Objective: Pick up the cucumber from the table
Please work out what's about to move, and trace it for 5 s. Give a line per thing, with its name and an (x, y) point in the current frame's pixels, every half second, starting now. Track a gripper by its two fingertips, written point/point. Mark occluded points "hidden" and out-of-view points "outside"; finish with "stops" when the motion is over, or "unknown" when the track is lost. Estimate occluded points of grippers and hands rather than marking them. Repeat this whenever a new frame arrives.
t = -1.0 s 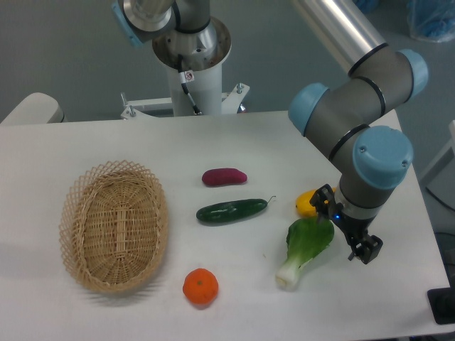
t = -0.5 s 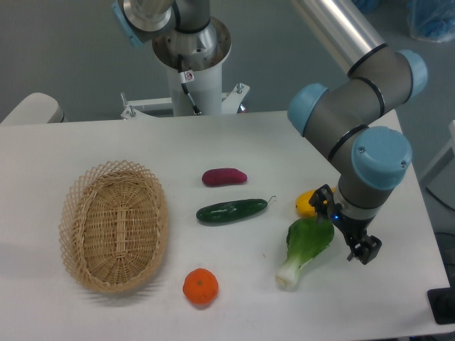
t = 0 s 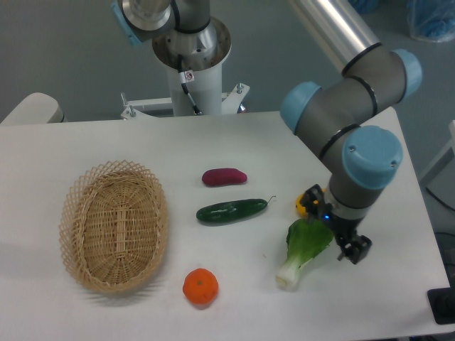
dark green cucumber: (232, 211) (232, 211) (232, 211) (232, 211) (232, 211) (232, 211) (227, 210) (237, 219) (264, 224) (292, 242) (320, 252)
gripper: (346, 257)/(316, 223) (307, 233)/(280, 202) (280, 218)/(257, 188) (266, 215)/(245, 185) (250, 218)/(231, 187) (242, 220)/(225, 194) (232, 219)/(222, 206) (239, 226)/(231, 215) (271, 230)/(261, 219) (300, 252)/(288, 240) (329, 258)/(316, 246)

